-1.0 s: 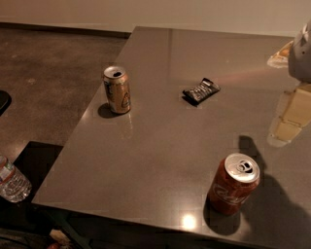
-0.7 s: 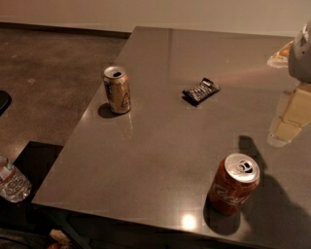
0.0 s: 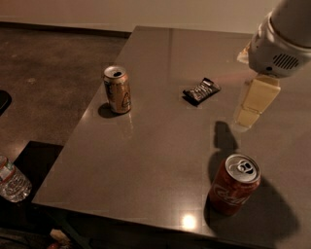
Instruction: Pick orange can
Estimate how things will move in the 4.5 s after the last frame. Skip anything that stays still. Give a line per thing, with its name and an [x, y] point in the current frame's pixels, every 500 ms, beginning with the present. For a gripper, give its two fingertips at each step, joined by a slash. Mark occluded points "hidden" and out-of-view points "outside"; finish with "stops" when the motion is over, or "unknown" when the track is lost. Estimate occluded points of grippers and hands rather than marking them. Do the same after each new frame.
orange can: [117, 90] [117, 90] [117, 90] [117, 90] [117, 90] [117, 90] [118, 89] [120, 84] [123, 76] [130, 66]
robot gripper: [238, 128]/[239, 58] [207, 119]/[216, 57] [177, 109]/[194, 55] [148, 103]/[171, 55] [127, 107]/[150, 58] [111, 108]/[134, 60] [110, 100]/[126, 69] [114, 89]/[122, 76] [118, 81]/[126, 68] [124, 70]/[132, 57]

